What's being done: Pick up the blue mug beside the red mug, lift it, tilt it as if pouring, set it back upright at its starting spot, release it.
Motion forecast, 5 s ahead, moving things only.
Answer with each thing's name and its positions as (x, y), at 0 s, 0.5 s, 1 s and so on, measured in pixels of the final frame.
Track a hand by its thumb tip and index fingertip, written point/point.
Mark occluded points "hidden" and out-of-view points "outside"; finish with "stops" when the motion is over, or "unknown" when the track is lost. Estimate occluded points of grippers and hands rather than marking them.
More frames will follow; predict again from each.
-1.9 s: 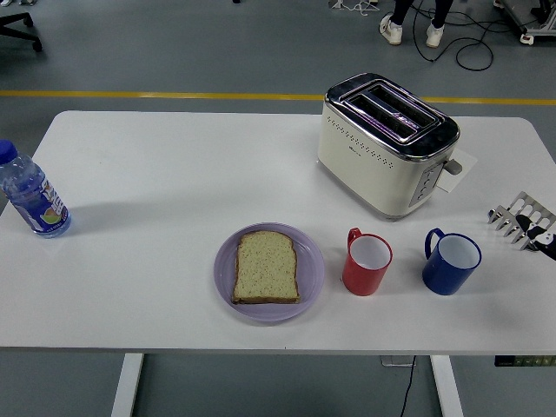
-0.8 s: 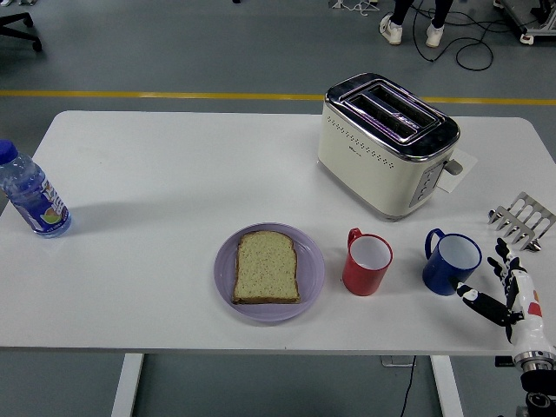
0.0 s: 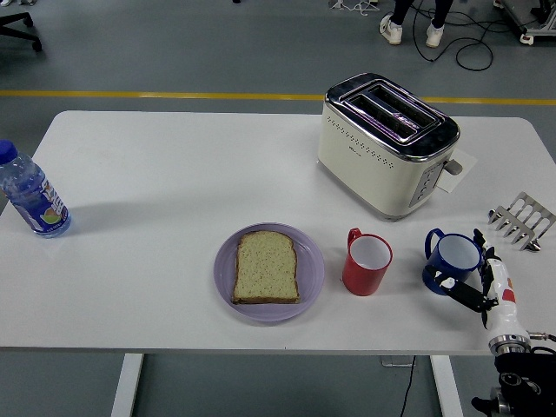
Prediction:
blue mug: (452, 262) (452, 262) (453, 262) (455, 261) (460, 259) (461, 260) (464, 257) (486, 232) (503, 195) (484, 178) (439, 169)
five-fingered robot hand: (427, 268)/(476, 231) (427, 262)/(477, 230) (423, 258)/(473, 226) (427, 256)/(474, 228) (434, 255)/(470, 229) (437, 254)/(471, 234) (439, 250)/(474, 233) (460, 225)/(500, 211) (478, 190)/(522, 173) (455, 175)/(500, 151) (408, 171)/(454, 138)

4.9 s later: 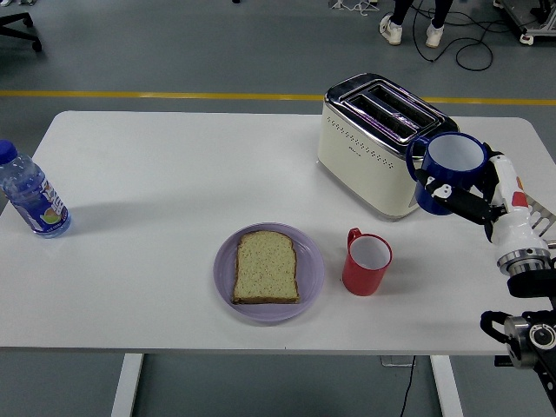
blue mug: (449, 172) (400, 157) (356, 148) (330, 157) (324, 170) (324, 175) (323, 176) (354, 153) (427, 116) (482, 140) (495, 176)
five-fingered robot hand: (418, 172)/(465, 141) (370, 168)/(411, 125) (330, 170)/(359, 116) (313, 185)/(319, 127) (316, 197)/(301, 147) (320, 201)/(296, 158) (318, 203)/(300, 156) (335, 177)/(350, 122) (396, 122)/(444, 81) (453, 138)/(501, 111) (467, 174)/(513, 154)

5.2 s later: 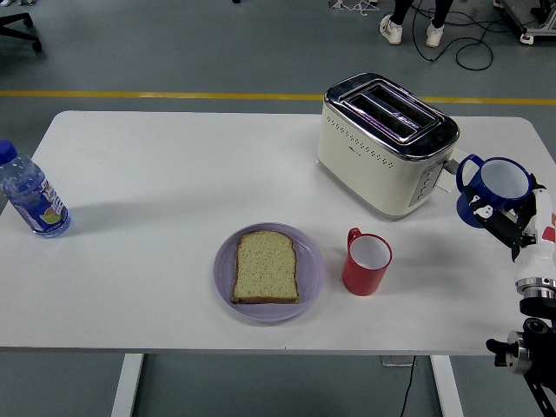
blue mug: (493, 191) (475, 230) (460, 240) (458, 245) (460, 254) (458, 256) (458, 258) (455, 262) stops
five-fingered robot hand: (466, 189)/(510, 170) (449, 228)/(489, 209) (435, 238)/(474, 218) (433, 242)/(473, 222) (436, 251)/(476, 233) (434, 252)/(473, 234) (434, 253)/(472, 234) (431, 257)/(468, 229) (428, 258)/(470, 226) (426, 257)/(474, 221) (427, 245)/(479, 203)

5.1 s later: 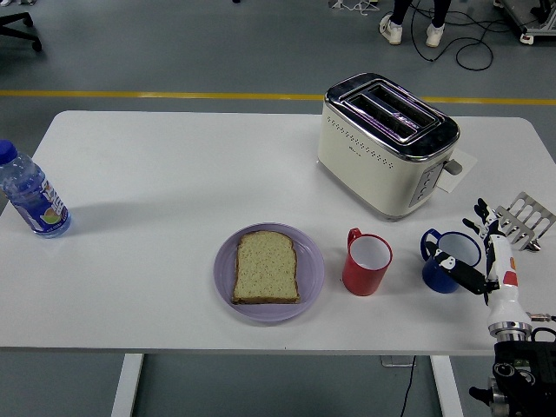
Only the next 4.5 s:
five-fingered robot hand: (427, 243)/(480, 200) (493, 178)/(544, 149) (542, 190)/(549, 170) (554, 197)/(554, 185) (552, 204)/(554, 194) (540, 208)/(552, 200) (531, 208)/(546, 201) (530, 207)/(545, 200) (532, 210)/(547, 204) (535, 210)/(551, 205)

